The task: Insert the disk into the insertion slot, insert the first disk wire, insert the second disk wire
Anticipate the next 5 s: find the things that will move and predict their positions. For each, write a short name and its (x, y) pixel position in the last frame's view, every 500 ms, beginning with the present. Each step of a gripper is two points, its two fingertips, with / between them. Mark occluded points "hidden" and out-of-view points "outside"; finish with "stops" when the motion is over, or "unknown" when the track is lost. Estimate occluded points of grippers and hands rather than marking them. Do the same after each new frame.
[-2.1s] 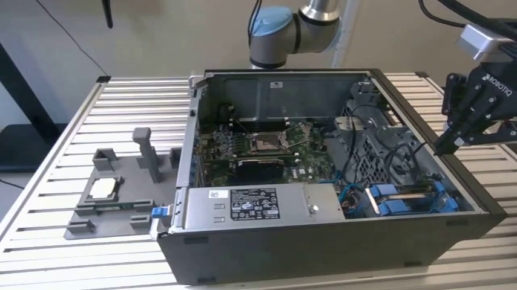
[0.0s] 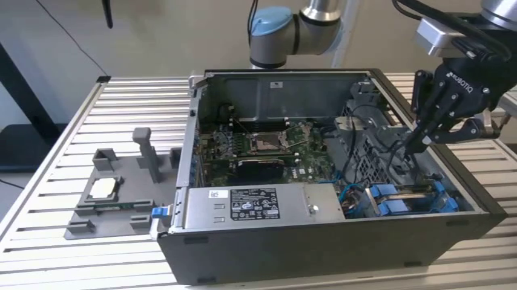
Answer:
black disk cable: (384, 151) (381, 152) (381, 152) (381, 153) (383, 154) (385, 156) (385, 157) (385, 158) stops
gripper: (411, 144)/(413, 147) (406, 145)/(408, 148) (405, 147)/(407, 150) (408, 148)/(410, 151) (410, 150)/(413, 153) (412, 154)/(415, 157) (412, 156)/(414, 159) (411, 158)/(413, 161) (410, 161)/(413, 164) (410, 163)/(412, 166) (411, 167)/(414, 170)

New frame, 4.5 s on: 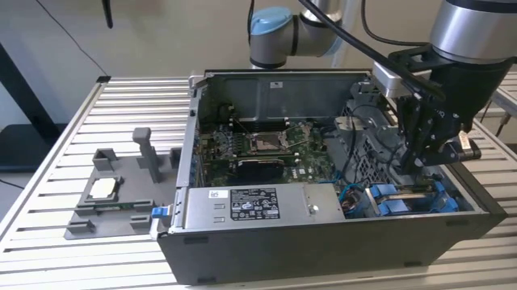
gripper: (410, 163)/(412, 166) (411, 167)/(414, 170) (414, 170)/(416, 174) stops

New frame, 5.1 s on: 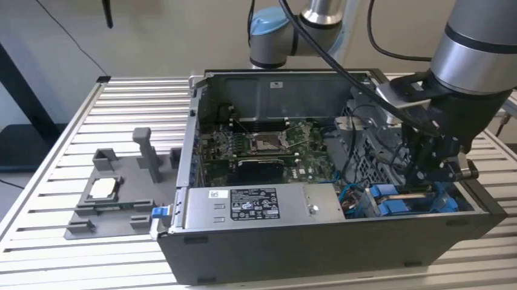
gripper: (413, 173)/(415, 177) (413, 174)/(415, 177) (413, 174)/(415, 177) (413, 174)/(415, 178) (413, 175)/(415, 178) (412, 176)/(414, 179) (411, 176)/(414, 181) (410, 172)/(417, 183) (413, 167)/(420, 178) (415, 163)/(423, 174) (420, 156)/(428, 166)

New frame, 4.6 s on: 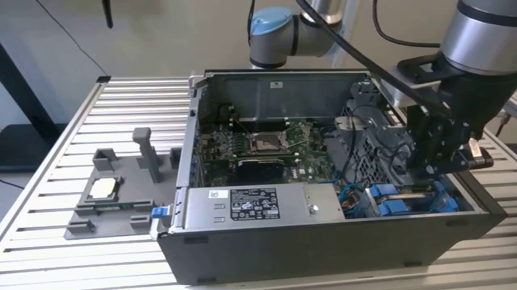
gripper: (416, 162)/(424, 173) (421, 154)/(429, 165) (423, 150)/(431, 160) (420, 150)/(427, 161) (415, 151)/(423, 161) (414, 151)/(421, 162) (414, 153)/(420, 161) (415, 155)/(418, 160) stops

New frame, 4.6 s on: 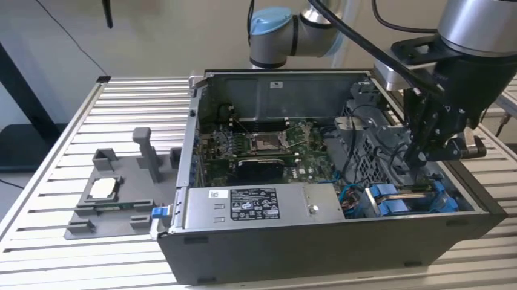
gripper: (414, 157)/(416, 160) (415, 159)/(417, 162) (415, 162)/(417, 165) (414, 164)/(416, 167) (412, 166)/(414, 169) (411, 169)/(413, 172) (410, 170)/(413, 174) stops

